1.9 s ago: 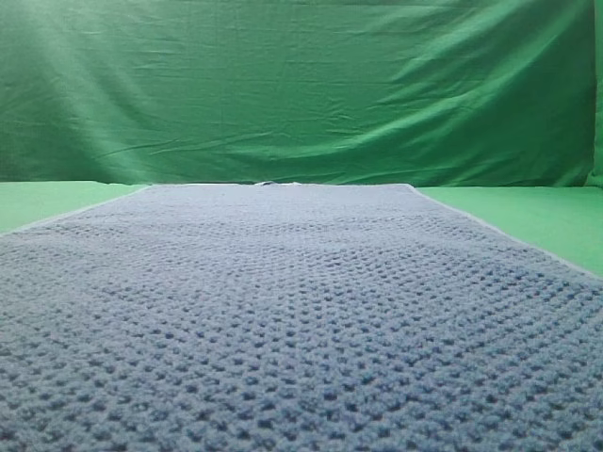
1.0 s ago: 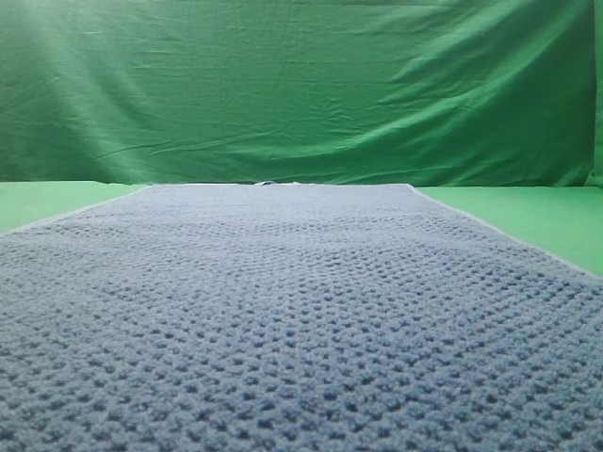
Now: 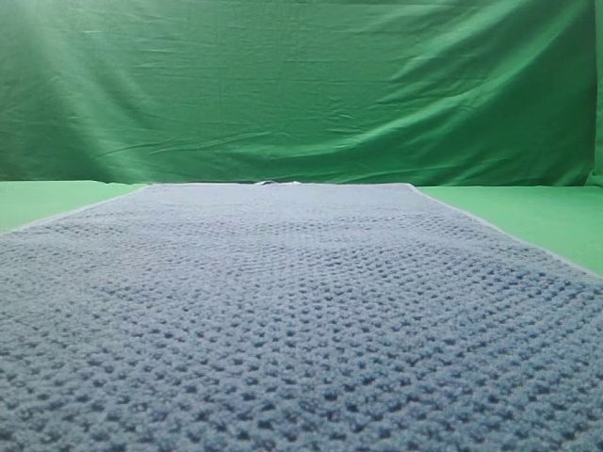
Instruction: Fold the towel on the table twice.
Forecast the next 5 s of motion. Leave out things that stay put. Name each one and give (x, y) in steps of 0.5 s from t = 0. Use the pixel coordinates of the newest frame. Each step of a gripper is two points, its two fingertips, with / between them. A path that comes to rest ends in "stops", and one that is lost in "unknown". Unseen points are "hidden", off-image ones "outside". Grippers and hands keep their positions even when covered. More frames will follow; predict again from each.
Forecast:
left gripper: outside outside outside outside (0, 123)/(12, 121) (12, 163)/(40, 161) (8, 185)/(88, 180) (6, 215)/(95, 217) (18, 224)/(96, 227) (53, 224)/(88, 226) (73, 219)/(87, 219)
right gripper: outside outside outside outside (519, 126)/(535, 130) (457, 159)/(518, 163) (421, 183)/(510, 186) (418, 216)/(507, 217) (426, 224)/(493, 223) (435, 224)/(462, 221) (437, 222)/(451, 219)

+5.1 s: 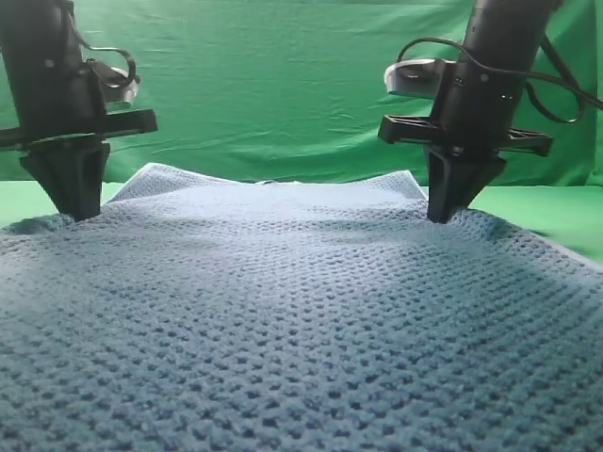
blue knitted towel: (300, 313) (290, 222) (250, 125) (243, 109) (246, 107) (288, 120) (293, 138) (296, 178) (269, 194) (267, 212) (264, 211)
left gripper: (75, 218)/(89, 217) (107, 46)/(120, 49) outside outside outside outside outside (9, 93)/(21, 91) (34, 103)/(44, 101) (42, 144)/(53, 143) (29, 131)/(52, 131)
right gripper: (437, 221)/(451, 218) (412, 87)/(423, 83) outside outside outside outside (595, 28)/(601, 28) (513, 84)/(526, 81) (444, 132)/(457, 129) (415, 157)/(426, 155) (403, 140)/(430, 137)

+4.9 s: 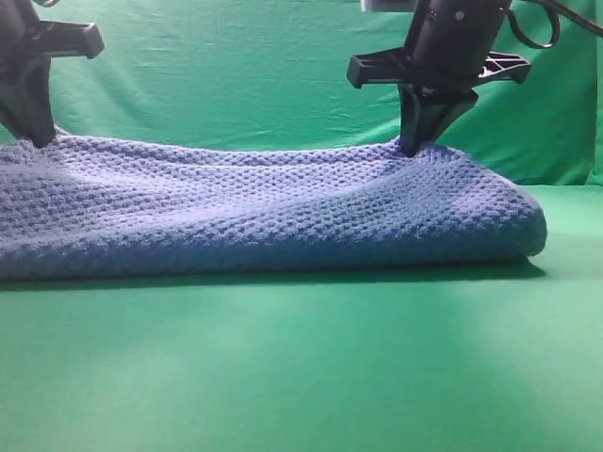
blue knitted towel: (262, 209) (271, 215) stops
left gripper: (36, 144)/(45, 143) (6, 92)/(74, 92) outside outside outside outside outside outside outside outside outside
right gripper: (408, 154)/(419, 152) (388, 95)/(464, 90) outside outside outside outside outside outside outside outside outside

